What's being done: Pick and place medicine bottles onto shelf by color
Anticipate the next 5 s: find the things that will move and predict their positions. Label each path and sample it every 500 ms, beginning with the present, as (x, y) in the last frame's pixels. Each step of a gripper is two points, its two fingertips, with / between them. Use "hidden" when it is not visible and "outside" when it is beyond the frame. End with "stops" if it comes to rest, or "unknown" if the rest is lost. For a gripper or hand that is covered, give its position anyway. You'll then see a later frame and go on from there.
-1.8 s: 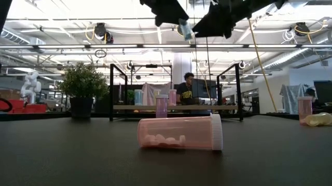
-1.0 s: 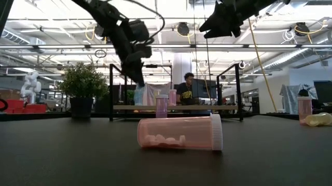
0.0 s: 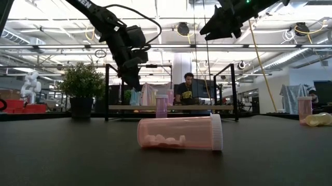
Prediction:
blue pill bottle: (134, 97) (132, 96) (131, 96) (127, 96) stops
left gripper: (136, 90)/(141, 90) (131, 90)/(140, 90) (127, 90)/(139, 90) (148, 63)/(152, 58) (172, 23)/(174, 13) outside (147, 19)/(148, 4) (133, 5)/(137, 3) (130, 4)/(134, 2) (127, 2)/(130, 1) outside
right gripper: (200, 33)/(205, 39) (200, 33)/(205, 39) (199, 32)/(203, 39) (205, 25)/(209, 36) (238, 12)/(237, 28) (294, 41)/(291, 50) outside outside outside outside outside

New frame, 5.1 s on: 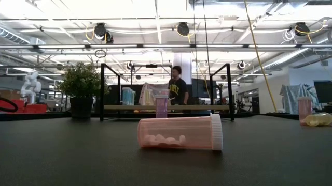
pink pill bottle: hidden (313, 81) (227, 42) (210, 47) (201, 49) stops
left gripper: outside (240, 1)/(239, 0) (220, 0)/(220, 0) (210, 23)/(210, 17) (203, 37)/(204, 30) (201, 40)/(204, 35) (199, 43)/(204, 40) stops
right gripper: outside (290, 81)/(312, 78) (226, 40)/(232, 44) (209, 45)/(213, 49) (199, 48)/(202, 51) stops

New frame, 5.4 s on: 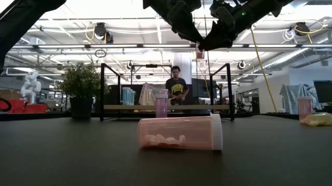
pink pill bottle: (200, 49) (199, 52) (190, 54) (185, 63) (184, 78) (183, 87) (182, 95) (182, 98) stops
left gripper: (198, 43)/(203, 40) (196, 48)/(201, 44) (188, 52)/(192, 49) (183, 59)/(187, 57) (183, 74)/(186, 73) (182, 83)/(185, 82) (181, 90)/(185, 89) (181, 93)/(185, 92) (179, 93)/(184, 93) (181, 78)/(185, 77) (194, 59)/(199, 54)
right gripper: (198, 47)/(201, 51) (203, 53)/(206, 59) (214, 42)/(217, 50) (221, 9)/(224, 20) (221, 8)/(224, 19) (221, 9)/(224, 20) (221, 11)/(225, 21) (222, 11)/(225, 21) (222, 11)/(225, 21) (224, 12)/(228, 22) (250, 29)/(251, 40)

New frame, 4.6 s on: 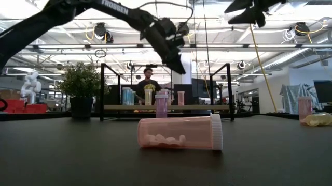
pink pill bottle: (180, 133) (180, 133) (180, 133) (180, 133) (180, 133) (180, 133) (180, 133) (180, 133) (187, 114) (200, 84) hidden
left gripper: (182, 74)/(186, 73) (197, 55)/(202, 49) (211, 41)/(220, 29) (219, 34)/(230, 22) (203, 38)/(210, 32) (187, 5)/(189, 2) (177, 4)/(183, 1) outside outside outside outside
right gripper: (225, 12)/(228, 22) (257, 33)/(257, 45) (297, 59)/(302, 78) (321, 62)/(326, 84) (313, 79)/(321, 96) (305, 52)/(322, 72) outside (181, 118)/(189, 120) (186, 105)/(195, 107) (196, 82)/(206, 84) outside

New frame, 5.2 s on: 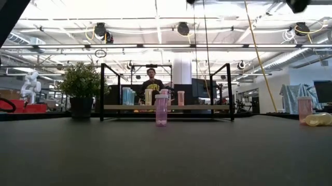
pink pill bottle: hidden hidden hidden hidden hidden hidden (241, 8) (243, 15) (245, 22) (244, 22) (231, 30)
left gripper: outside outside outside outside outside outside (230, 6)/(236, 0) (233, 12)/(243, 2) (235, 20)/(246, 6) (234, 19)/(245, 7) (222, 26)/(231, 17)
right gripper: outside outside outside outside outside outside (243, 14)/(241, 21) (245, 21)/(246, 28) (248, 27)/(251, 34) (248, 26)/(251, 34) (249, 30)/(250, 38)

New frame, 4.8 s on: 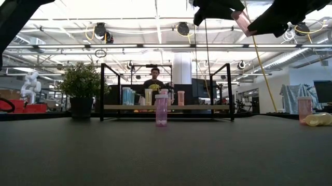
pink pill bottle: (244, 22) (211, 41) (179, 83) (181, 90) (182, 96) stops
left gripper: (233, 19)/(244, 8) (204, 37)/(211, 32) (176, 78)/(183, 77) (178, 84)/(184, 83) (180, 89)/(186, 89) (182, 90)/(187, 90) (181, 90)/(188, 90) (178, 80)/(188, 79) (177, 57)/(184, 54) (170, 37)/(174, 33) (154, 39)/(157, 36)
right gripper: (248, 27)/(251, 35) (250, 34)/(250, 44) (249, 34)/(250, 44) (247, 36)/(249, 46) (246, 38)/(248, 47) (246, 38)/(248, 47) (245, 37)/(247, 46) (248, 37)/(249, 48) (258, 42)/(258, 55) (256, 43)/(255, 57) (205, 61)/(205, 69)

